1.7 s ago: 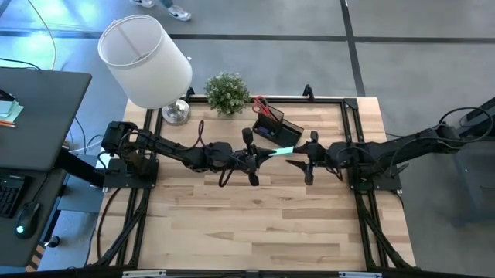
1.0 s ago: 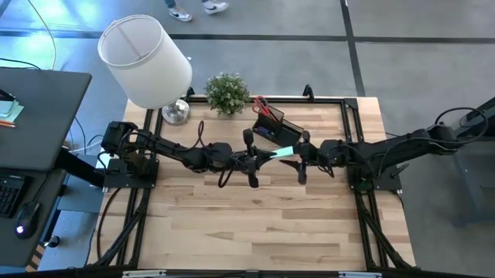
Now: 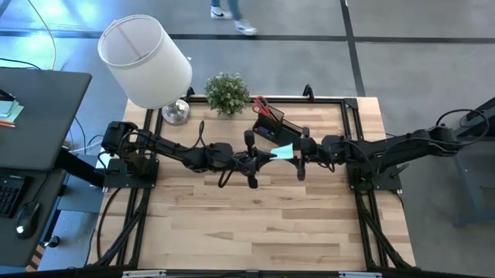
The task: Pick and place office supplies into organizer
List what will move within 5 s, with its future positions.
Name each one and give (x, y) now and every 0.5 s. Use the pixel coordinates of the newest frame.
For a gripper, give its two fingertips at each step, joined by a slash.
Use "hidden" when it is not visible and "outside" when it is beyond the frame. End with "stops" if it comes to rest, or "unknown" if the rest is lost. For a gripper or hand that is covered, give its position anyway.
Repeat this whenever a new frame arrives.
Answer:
teal sticky notes: (282, 152) (282, 153) (282, 154) (281, 154) (281, 154) (281, 153) (281, 153) (278, 154) (278, 149) (275, 143) (273, 159)
robot's left gripper: (277, 157)/(277, 157) (277, 157)/(277, 157) (277, 158)/(277, 158) (278, 160)/(278, 160) (277, 158)/(277, 158) (277, 158)/(277, 158) (275, 158)/(275, 158) (275, 161)/(275, 161) (274, 155)/(274, 155) (272, 146)/(272, 146) (265, 154)/(265, 154)
robot's right gripper: (278, 156)/(279, 148) (278, 152)/(280, 146) (278, 152)/(278, 151) (277, 157)/(277, 157) (278, 161)/(277, 159) (278, 167)/(277, 160) (279, 169)/(277, 159) (278, 164)/(277, 155) (281, 164)/(282, 155) (286, 160)/(287, 150) (288, 158)/(289, 149)

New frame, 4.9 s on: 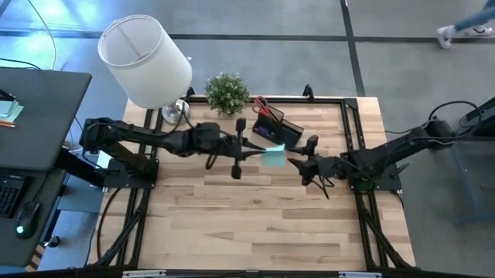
teal sticky notes: (273, 156) (272, 169) (272, 169) (272, 169) (273, 168) (273, 166) (272, 165) (271, 165) (271, 170) stops
robot's left gripper: (266, 150)/(266, 150) (264, 159)/(264, 159) (265, 160)/(265, 160) (264, 161)/(264, 161) (266, 158)/(266, 158) (265, 160)/(265, 160) (265, 163)/(265, 163) stops
robot's right gripper: (288, 159)/(288, 150) (286, 168)/(288, 160) (286, 168)/(289, 160) (285, 171)/(287, 164) (279, 175)/(280, 170) (278, 170)/(279, 167) (276, 164)/(278, 158) (277, 162)/(279, 155) (276, 165)/(278, 158) (276, 169)/(277, 161) (276, 175)/(277, 166)

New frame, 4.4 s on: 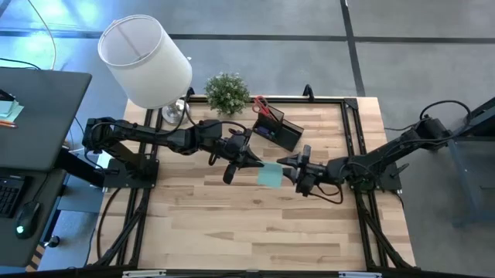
teal sticky notes: (270, 175) (270, 174) (269, 174) (269, 173) (270, 171) (271, 169) (272, 166) (272, 165) (274, 157) (285, 130) (288, 126)
robot's left gripper: (264, 166)/(264, 166) (264, 166)/(264, 166) (264, 164)/(264, 164) (265, 163)/(265, 163) (265, 161)/(265, 161) (266, 161)/(266, 161) (266, 163)/(266, 163) (267, 163)/(267, 163) (265, 158)/(265, 158) (255, 134)/(255, 135) (256, 135)/(256, 135)
robot's right gripper: (276, 169)/(277, 162) (276, 174)/(277, 165) (276, 174)/(277, 165) (275, 173)/(276, 163) (275, 176)/(275, 165) (274, 171)/(275, 160) (274, 171)/(274, 163) (274, 169)/(274, 166) (273, 162)/(273, 162) (288, 130)/(288, 130) (291, 128)/(291, 127)

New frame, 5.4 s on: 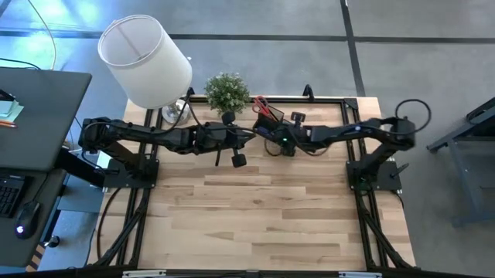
black mesh desk organizer: (277, 130) (277, 130) (277, 130) (277, 130) (278, 134) (278, 134) (279, 125) (280, 117) (281, 109) stops
red-handled scissors: (264, 109) (264, 109) (264, 109) (264, 110) (266, 113) (266, 113) (265, 107) (265, 102) (264, 97) stops
robot's right gripper: (285, 129)/(285, 129) (287, 130)/(287, 130) (283, 137)/(284, 135) (281, 146)/(283, 140) (283, 147)/(286, 138) (269, 155)/(272, 149) (281, 143)/(284, 139) (283, 128)/(286, 125) (279, 130)/(282, 127) (276, 122)/(279, 119) (276, 122)/(279, 119)

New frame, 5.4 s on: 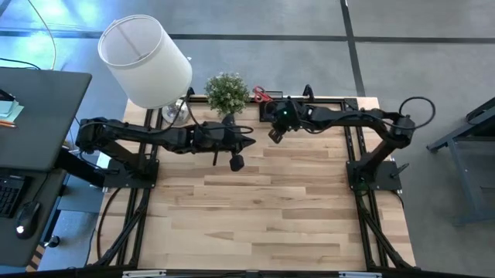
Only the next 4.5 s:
robot's left gripper: (255, 142)/(255, 142) (243, 142)/(243, 142) (211, 148)/(211, 148) (186, 152)/(186, 152) (186, 161)/(186, 161) (195, 159)/(195, 159) (195, 153)/(195, 153) stops
robot's right gripper: (272, 126)/(274, 123) (283, 122)/(285, 120) (295, 135)/(295, 134) (313, 141)/(313, 141) (314, 150)/(314, 150) (310, 149)/(310, 149) stops

